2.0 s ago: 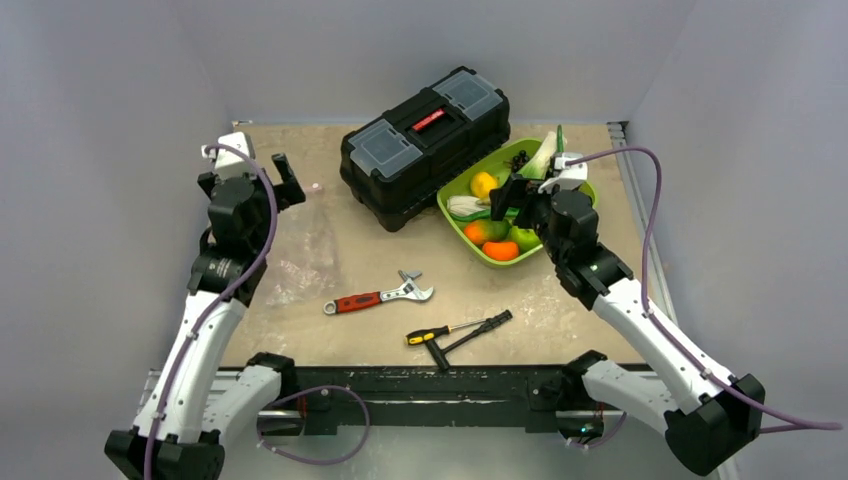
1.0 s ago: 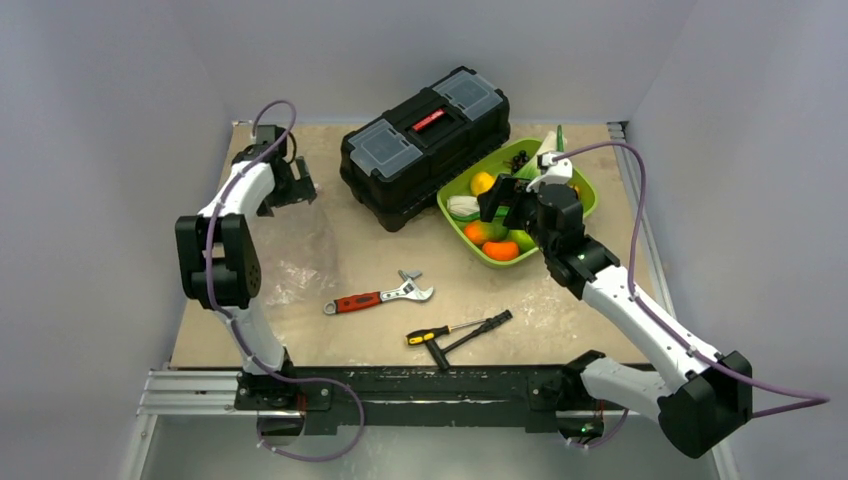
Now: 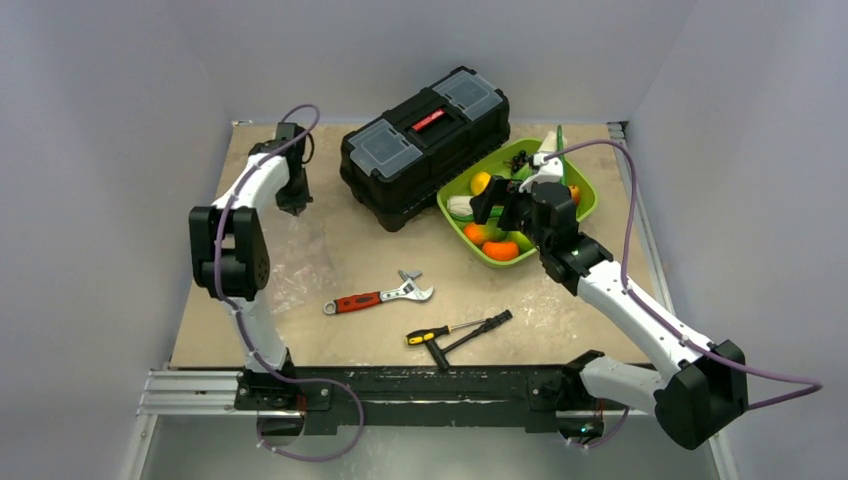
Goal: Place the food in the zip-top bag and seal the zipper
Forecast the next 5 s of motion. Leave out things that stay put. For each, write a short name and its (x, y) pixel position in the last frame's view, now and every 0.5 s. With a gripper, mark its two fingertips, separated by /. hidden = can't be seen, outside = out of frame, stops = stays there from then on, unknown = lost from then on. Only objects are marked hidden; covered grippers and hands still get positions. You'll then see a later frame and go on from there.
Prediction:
clear zip-top bag: (293, 249) (318, 212) (343, 213) (367, 234) (391, 255) (399, 260) (408, 251) (388, 235) (362, 225) (341, 219) (338, 219)
robot's left gripper: (295, 213)/(296, 213) (297, 172)/(298, 172) (385, 207)/(386, 208) (413, 238)/(414, 239) (419, 246)/(420, 248) (419, 249)/(420, 251) (377, 212)/(402, 254) (262, 183)/(313, 187) (256, 185)/(306, 182) (316, 185)/(355, 191) (321, 186)/(361, 194)
robot's right gripper: (472, 200)/(509, 202) (462, 205)/(497, 206) (450, 187)/(482, 193) (458, 158)/(492, 170) (455, 187)/(476, 196) (443, 207)/(447, 209) (422, 207)/(423, 208) (388, 167)/(389, 167) (353, 172)/(354, 172) (359, 181)/(361, 181) (355, 182)/(357, 182)

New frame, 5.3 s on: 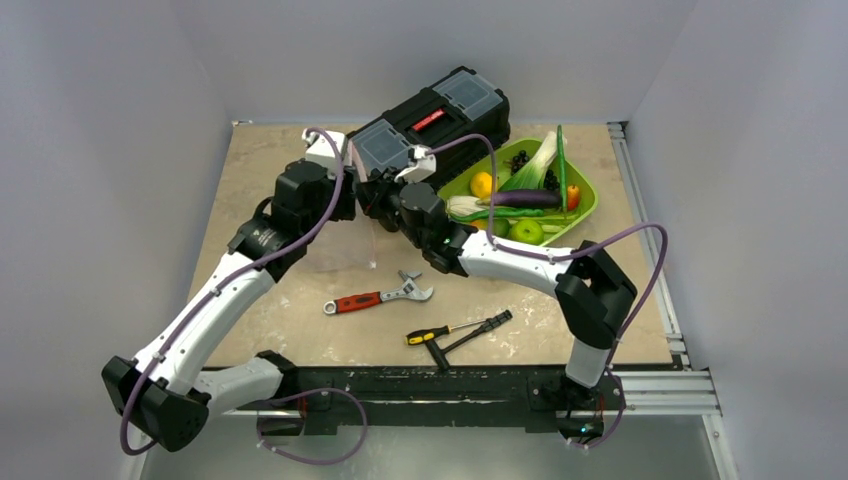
purple eggplant: (522, 199) (522, 199) (522, 199) (522, 199) (522, 199) (522, 199) (522, 199) (522, 199) (520, 199) (519, 194) (484, 191)
robot's left gripper: (331, 187)/(353, 191) (336, 189)/(347, 192) (323, 192)/(325, 192) (322, 190)/(323, 191) (323, 194)/(326, 195) (309, 192)/(311, 192) (316, 197)/(318, 198) (321, 198)/(323, 199) stops
robot's right gripper: (354, 186)/(356, 186) (360, 186)/(362, 186) (354, 191)/(356, 191) (352, 202)/(353, 202) (348, 197)/(349, 197) (358, 216)/(363, 217) (401, 202)/(433, 192) (489, 182)/(522, 201) (534, 179)/(553, 209) (537, 183)/(544, 196) (544, 159)/(553, 168)

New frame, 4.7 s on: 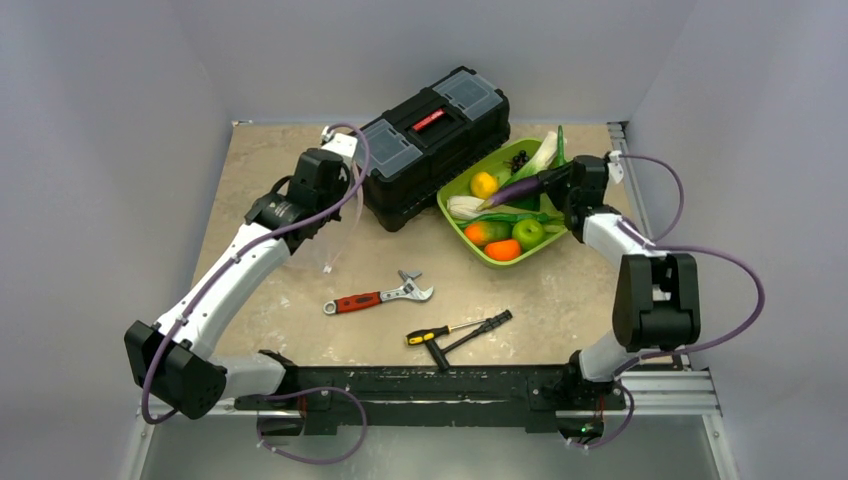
purple eggplant: (519, 190) (452, 192) (396, 197) (366, 192) (368, 174) (339, 221) (305, 242) (301, 244) (302, 244) (301, 245) (295, 248)
robot's left gripper: (325, 198)/(327, 199) (321, 195)/(323, 196) (323, 195)/(324, 195) (321, 193)/(322, 194) (317, 193)/(319, 193) (316, 193)/(318, 193) (314, 191)/(315, 191) (312, 187)/(314, 187) (313, 188)/(315, 188) (315, 190)/(316, 190) (318, 195)/(319, 195)
robot's right gripper: (543, 176)/(549, 186) (485, 157)/(496, 161) (394, 183)/(404, 179) (386, 172)/(399, 170) (389, 150)/(404, 147) (343, 206)/(360, 199) (332, 224)/(363, 209) (405, 203)/(435, 196) (502, 187)/(529, 200) (541, 163)/(566, 179) (553, 157)/(571, 164)

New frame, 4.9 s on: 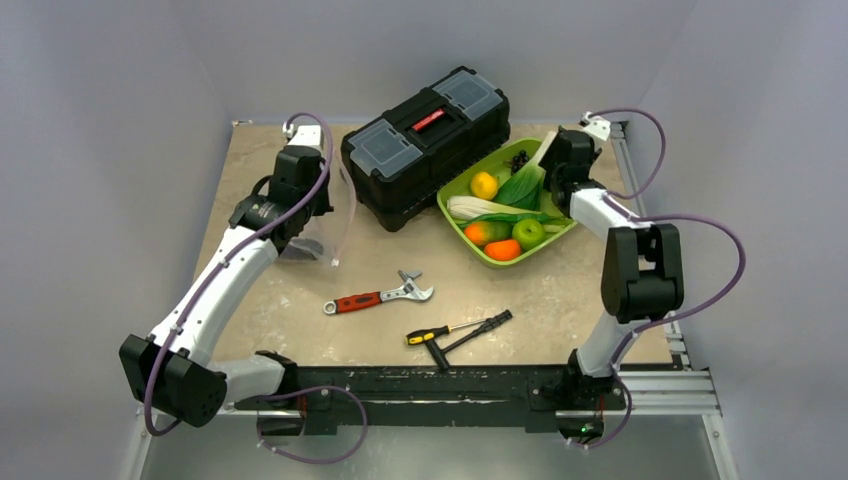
long thin green bean: (562, 170) (562, 170) hidden hidden hidden (492, 171) (417, 235) (392, 241) (374, 223) (360, 213) (331, 225)
robot's right gripper: (552, 155)/(571, 164) (552, 168)/(563, 171) (556, 169)/(568, 173) (556, 177)/(561, 178) (560, 148)/(566, 150) (475, 161)/(479, 161) (396, 247)/(399, 245) (368, 252)/(371, 252) (352, 232)/(355, 233) (339, 221)/(342, 224) (323, 221)/(333, 222)

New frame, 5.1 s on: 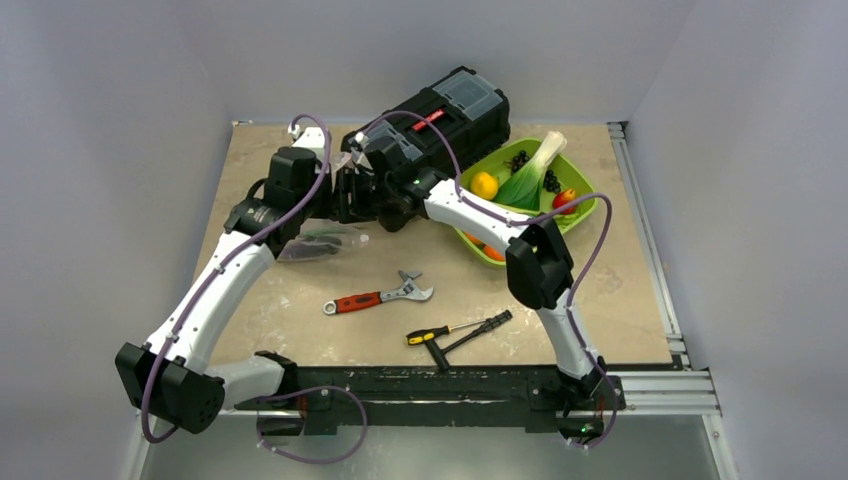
long thin green bean: (322, 229) (308, 240) stops
green chili pepper: (504, 217) (504, 217) (504, 217) (504, 217) (504, 217) (504, 216) (500, 208) (482, 172) (401, 191) (385, 175) (361, 194)
robot's right gripper: (324, 221)/(339, 222) (335, 215)/(355, 213) (460, 173)/(483, 178) (488, 203)/(504, 218) (505, 199)/(514, 220) (505, 203)/(511, 218) (505, 209)/(507, 215) (489, 166)/(493, 169) (379, 209)/(382, 204) (368, 185)/(371, 179) (351, 185)/(355, 180)

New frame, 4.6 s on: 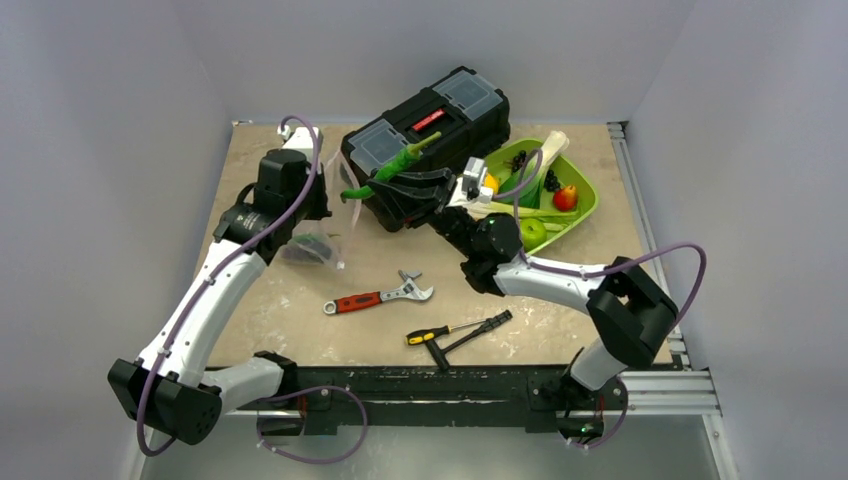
green chili pepper: (390, 168) (351, 204) (314, 237) stops
robot's right gripper: (370, 178)/(374, 172) (342, 194)/(346, 188) (340, 218)/(360, 195) (372, 218)/(405, 191) (442, 192)/(483, 188) (487, 206)/(522, 221) (494, 205)/(528, 219) (507, 213)/(543, 223) (494, 230)/(529, 235) (488, 245)/(521, 249) (488, 247)/(522, 250)

